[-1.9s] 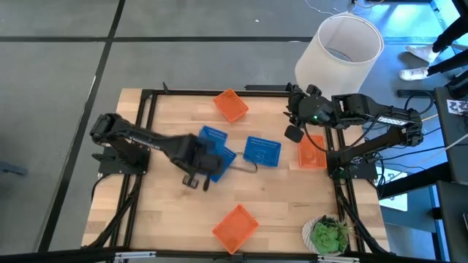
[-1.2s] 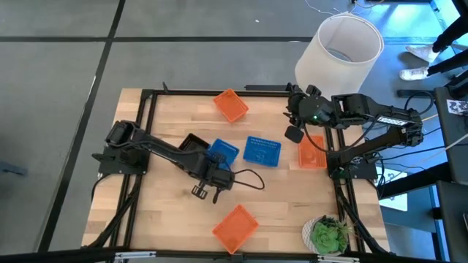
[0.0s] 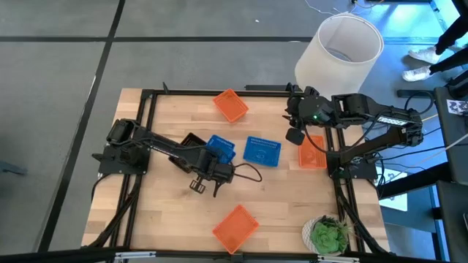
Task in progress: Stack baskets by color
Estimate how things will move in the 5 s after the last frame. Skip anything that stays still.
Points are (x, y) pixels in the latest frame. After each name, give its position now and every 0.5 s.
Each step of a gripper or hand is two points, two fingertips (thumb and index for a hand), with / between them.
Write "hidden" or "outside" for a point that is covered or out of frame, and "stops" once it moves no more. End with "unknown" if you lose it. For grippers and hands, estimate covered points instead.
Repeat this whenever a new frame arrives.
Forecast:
blue plastic basket: (262, 151) (262, 151) (262, 151) (262, 151) (262, 151) (262, 151) (262, 151) (258, 147) (253, 139) (249, 133) (247, 135)
robot's left gripper: (212, 171)/(212, 172) (213, 168)/(212, 171) (210, 166)/(209, 169) (202, 157)/(201, 161) (201, 154)/(201, 158) (201, 154)/(201, 158) (201, 154)/(201, 158) (202, 156)/(202, 160) (208, 176)/(207, 178) (205, 177)/(205, 179) (213, 165)/(212, 167)
robot's right gripper: (283, 117)/(285, 112) (283, 118)/(285, 113) (282, 143)/(284, 139) (271, 154)/(273, 150) (271, 166)/(271, 162) (271, 167)/(271, 162) (266, 167)/(266, 162) (264, 163)/(264, 163) (258, 152)/(258, 152) (252, 147)/(252, 147) (252, 147)/(252, 147)

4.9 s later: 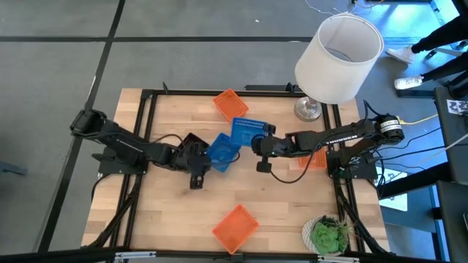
blue plastic basket: (249, 133) (242, 141) (233, 144) (230, 145) (231, 148) stops
robot's left gripper: (211, 167)/(211, 169) (209, 171)/(209, 174) (203, 173)/(202, 176) (201, 170)/(201, 173) (201, 170)/(201, 172) (201, 170)/(201, 172) (201, 170)/(201, 173) (201, 171)/(201, 174) (202, 178)/(201, 181) (211, 187)/(210, 190) (209, 200)/(209, 203)
robot's right gripper: (252, 147)/(252, 147) (251, 152)/(251, 152) (243, 152)/(243, 152) (238, 153)/(238, 153) (246, 159)/(246, 159) (245, 156)/(243, 154) (243, 154)/(241, 151) (251, 183)/(249, 180) (253, 202)/(251, 198) (255, 192)/(255, 188) (255, 199)/(256, 196)

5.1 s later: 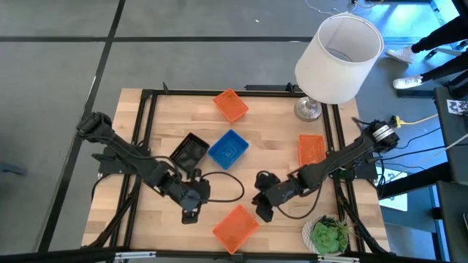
robot's left gripper: (208, 200)/(208, 203) (206, 204)/(205, 207) (206, 203)/(205, 207) (206, 203)/(205, 206) (206, 203)/(205, 206) (205, 203)/(204, 206) (212, 207)/(212, 210) (215, 208)/(215, 209) (221, 211)/(222, 215) (224, 211)/(225, 215) (226, 211)/(227, 215)
robot's right gripper: (253, 203)/(254, 200) (249, 209)/(251, 206) (248, 209)/(249, 207) (248, 211)/(249, 208) (246, 213)/(248, 210) (246, 215)/(247, 212) (248, 212)/(248, 208) (255, 204)/(254, 200) (256, 203)/(255, 199) (258, 208)/(256, 203) (258, 208)/(257, 204)

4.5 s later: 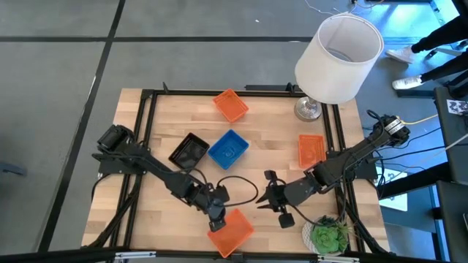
orange plastic basket: (230, 232) (231, 233) (231, 233) (231, 234) (227, 228) (224, 215) (223, 187) (223, 150) (223, 113) (226, 101) (223, 109)
robot's left gripper: (224, 211)/(225, 215) (226, 211)/(227, 215) (227, 215)/(228, 218) (227, 215)/(228, 219) (226, 218)/(226, 221) (228, 210)/(228, 210) (221, 179)/(221, 179) (216, 132)/(216, 132) (213, 106)/(213, 106) (222, 100)/(222, 100) (224, 102)/(224, 102)
robot's right gripper: (258, 208)/(256, 203) (258, 208)/(257, 204) (258, 208)/(257, 204) (258, 208)/(257, 204) (258, 208)/(257, 204) (258, 208)/(257, 204) (260, 192)/(259, 188) (261, 165)/(262, 161) (261, 163)/(262, 159) (260, 148)/(261, 144) (252, 140)/(252, 136)

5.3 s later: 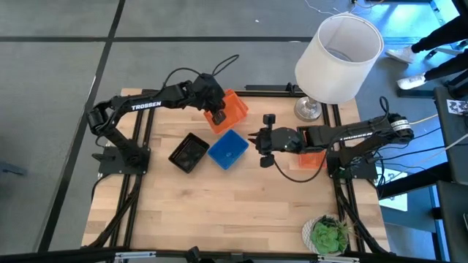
orange plastic basket: (224, 114) (226, 117) (228, 121) (233, 126) (235, 129) (235, 129) (235, 130) (236, 134) (239, 133) (241, 130) (244, 127)
robot's left gripper: (225, 106)/(225, 106) (226, 109)/(226, 109) (227, 111)/(227, 111) (232, 115)/(232, 115) (233, 118)/(233, 118) (234, 118)/(234, 118) (234, 118)/(234, 118) (236, 122)/(236, 122) (237, 122)/(237, 122) (238, 120)/(239, 124) (230, 109)/(232, 114)
robot's right gripper: (249, 139)/(249, 135) (247, 130)/(247, 127) (247, 124)/(249, 119) (246, 123)/(249, 116) (247, 118)/(250, 112) (249, 115)/(249, 114) (247, 120)/(248, 117) (247, 122)/(249, 118) (249, 118)/(249, 117) (249, 118)/(249, 118) (251, 110)/(251, 110)

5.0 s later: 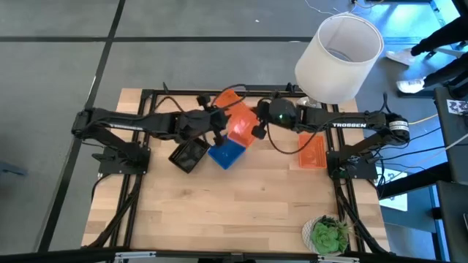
orange plastic basket: (244, 127) (238, 109) (236, 100) (238, 105) (239, 109) (241, 113) (243, 116) (244, 118) stops
orange plastic basket: (230, 105) (230, 105) (232, 106) (235, 109) (238, 112) (240, 115) (242, 119) (243, 121) stops
human hand: outside outside outside outside (270, 261)/(273, 254) (265, 260)/(274, 252) (260, 259)/(275, 249) (263, 260)/(274, 252) (271, 262)/(273, 257) stops
robot's left gripper: (230, 109)/(232, 114) (219, 109)/(221, 113) (217, 108)/(219, 113) (217, 108)/(219, 113) (216, 110)/(218, 114) (213, 108)/(215, 112) (211, 101)/(213, 105) stops
robot's right gripper: (251, 110)/(251, 110) (250, 87)/(250, 87) (243, 81)/(243, 81) (243, 92)/(243, 91) (240, 86)/(240, 86) (237, 95)/(237, 95) (239, 104)/(239, 104) (239, 102)/(238, 102) (239, 111)/(239, 111) stops

